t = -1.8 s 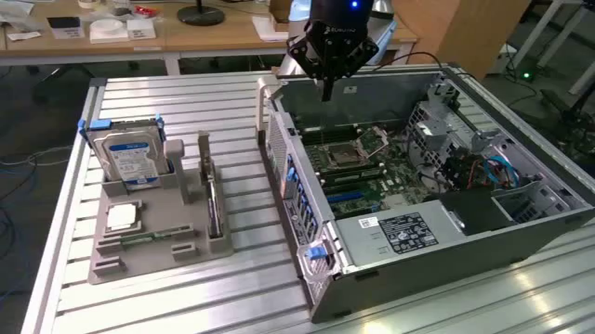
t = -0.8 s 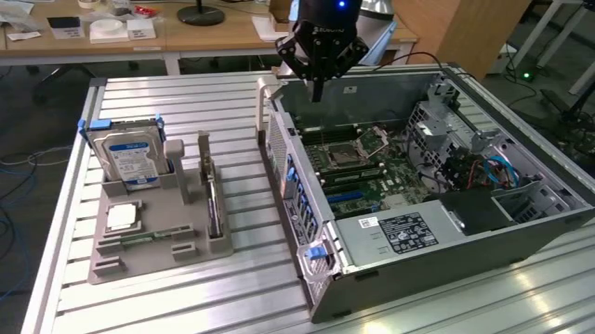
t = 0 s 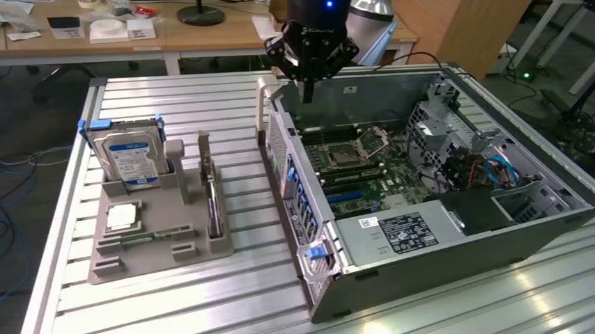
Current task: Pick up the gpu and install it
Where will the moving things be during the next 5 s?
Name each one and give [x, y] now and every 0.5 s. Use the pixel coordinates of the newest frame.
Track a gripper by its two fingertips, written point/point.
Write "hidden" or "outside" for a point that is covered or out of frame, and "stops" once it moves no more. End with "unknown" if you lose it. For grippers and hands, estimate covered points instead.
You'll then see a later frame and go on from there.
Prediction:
black two-finger gripper: [305, 102]/[310, 102] [298, 103]/[303, 103] [292, 103]/[296, 103] [286, 104]/[290, 104] [279, 105]/[284, 105] [273, 106]/[278, 106] [266, 107]/[271, 107] [259, 108]/[264, 108] [251, 109]/[256, 109] [242, 109]/[248, 109] [235, 110]/[241, 110]

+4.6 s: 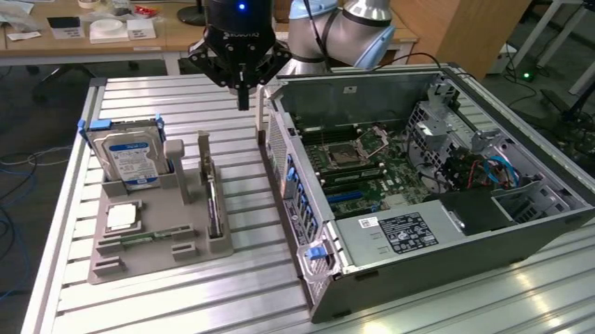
black two-finger gripper: [241, 109]/[246, 109] [234, 110]/[239, 110] [227, 111]/[232, 111] [219, 112]/[225, 112] [213, 113]/[219, 113] [207, 114]/[213, 114] [200, 115]/[206, 115] [193, 116]/[199, 116] [187, 117]/[192, 117] stops

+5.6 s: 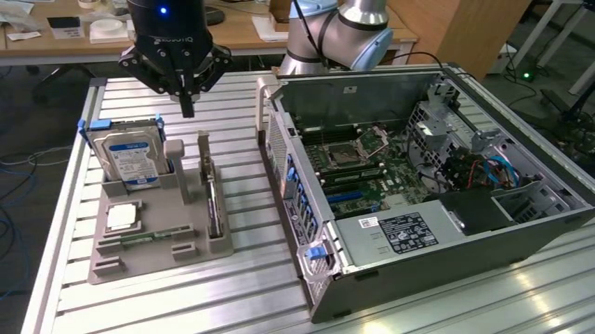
black two-finger gripper: [186, 117]/[192, 117] [178, 116]/[199, 115] [170, 116]/[206, 114] [163, 115]/[213, 112] [164, 119]/[213, 116] [165, 123]/[213, 120] [165, 130]/[214, 126] [167, 137]/[215, 132] [168, 142]/[215, 137] [169, 148]/[216, 142] [170, 153]/[217, 148]

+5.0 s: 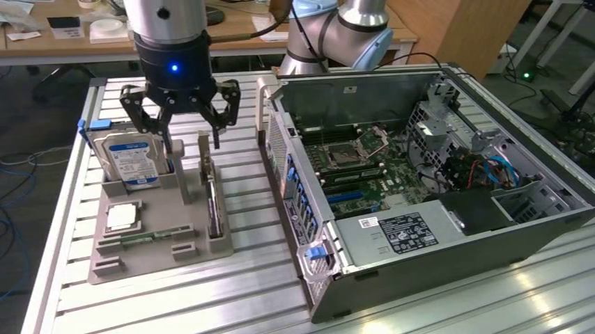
black two-finger gripper: [170, 153]/[217, 148] [171, 158]/[217, 153] [172, 163]/[218, 158] [173, 168]/[219, 162] [174, 173]/[220, 167] [177, 177]/[221, 171] [179, 181]/[223, 175] [180, 185]/[224, 178] [182, 189]/[225, 182] [183, 193]/[226, 186] [184, 197]/[226, 189]

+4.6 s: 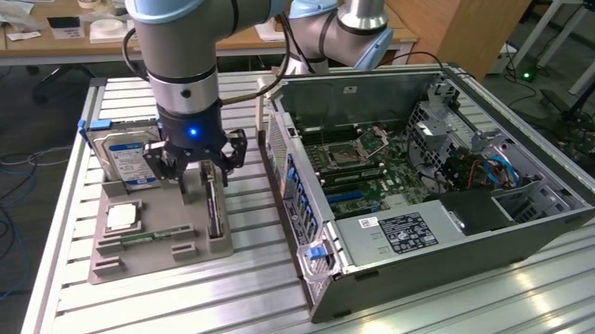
black two-finger gripper: [183, 194]/[226, 186] [185, 197]/[226, 190] [186, 200]/[227, 193] [187, 204]/[227, 196] [188, 207]/[228, 200] [189, 209]/[227, 202] [191, 209]/[226, 203] [192, 210]/[226, 203] [193, 210]/[225, 204] stops

